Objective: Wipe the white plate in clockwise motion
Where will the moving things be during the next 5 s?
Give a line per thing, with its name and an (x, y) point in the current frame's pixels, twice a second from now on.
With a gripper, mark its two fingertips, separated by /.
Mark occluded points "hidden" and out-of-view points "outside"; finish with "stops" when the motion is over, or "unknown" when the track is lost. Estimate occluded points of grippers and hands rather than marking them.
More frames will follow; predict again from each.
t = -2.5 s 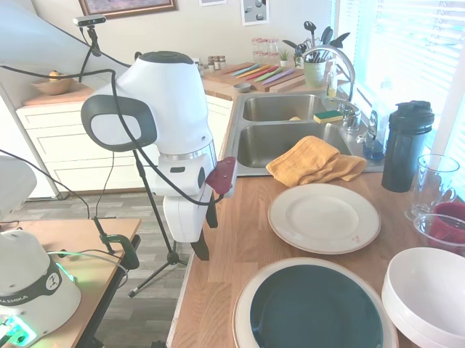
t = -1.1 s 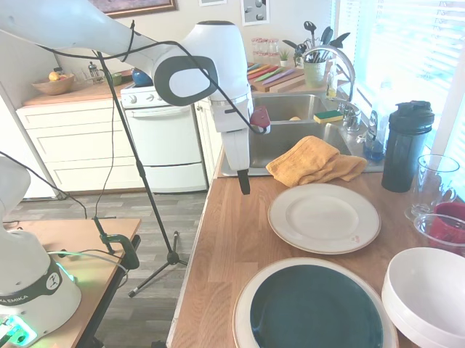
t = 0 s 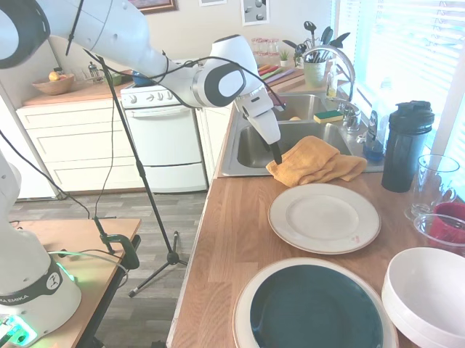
yellow towel: (314, 163) (314, 163) (315, 164) (316, 167) (316, 170) (311, 167) (305, 158) (313, 139) (328, 128) (319, 159) (308, 189)
robot gripper: (280, 163)/(276, 146) (297, 172)/(292, 154) (315, 169)/(309, 152) (312, 181)/(309, 164) (308, 185)/(307, 173) (302, 179)/(302, 174) (297, 166)/(297, 162) (304, 141)/(305, 138) (317, 130)/(318, 126) (308, 161)/(310, 157) (296, 194)/(298, 190)

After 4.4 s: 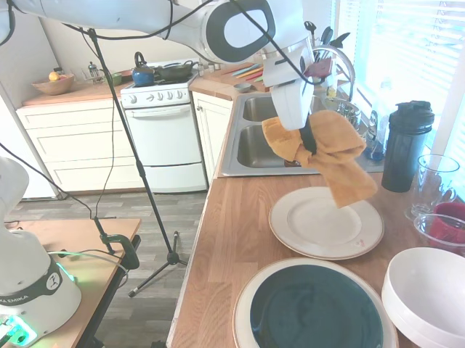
yellow towel: (324, 151) (307, 186) (313, 200) (332, 207) (346, 210) (349, 218) (339, 222) (320, 210) (326, 205) (341, 210) (335, 216)
white plate with gold rim: (326, 223) (326, 223) (327, 223) (336, 225) (345, 229) (348, 232) (347, 231) (337, 227) (333, 225) stops
robot gripper: (313, 153)/(315, 149) (295, 191)/(296, 186) (301, 208)/(303, 204) (319, 216)/(320, 212) (333, 220)/(334, 215) (334, 228)/(336, 224) (323, 234)/(324, 229) (306, 220)/(307, 215) (313, 214)/(314, 210) (327, 221)/(328, 216) (319, 226)/(321, 222)

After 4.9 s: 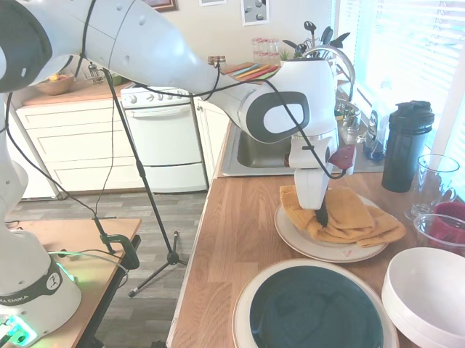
yellow towel: (339, 216) (316, 217) (301, 201) (319, 200) (339, 209) (326, 215) (304, 211) (284, 184) (271, 161) (257, 165) (249, 174)
robot gripper: (324, 226)/(325, 222) (300, 225)/(302, 221) (288, 208)/(290, 203) (305, 207)/(307, 202) (324, 218)/(325, 213) (310, 222)/(312, 218) (289, 216)/(291, 212) (271, 188)/(273, 183) (259, 164)/(260, 160) (247, 170)/(248, 166) (240, 182)/(242, 178)

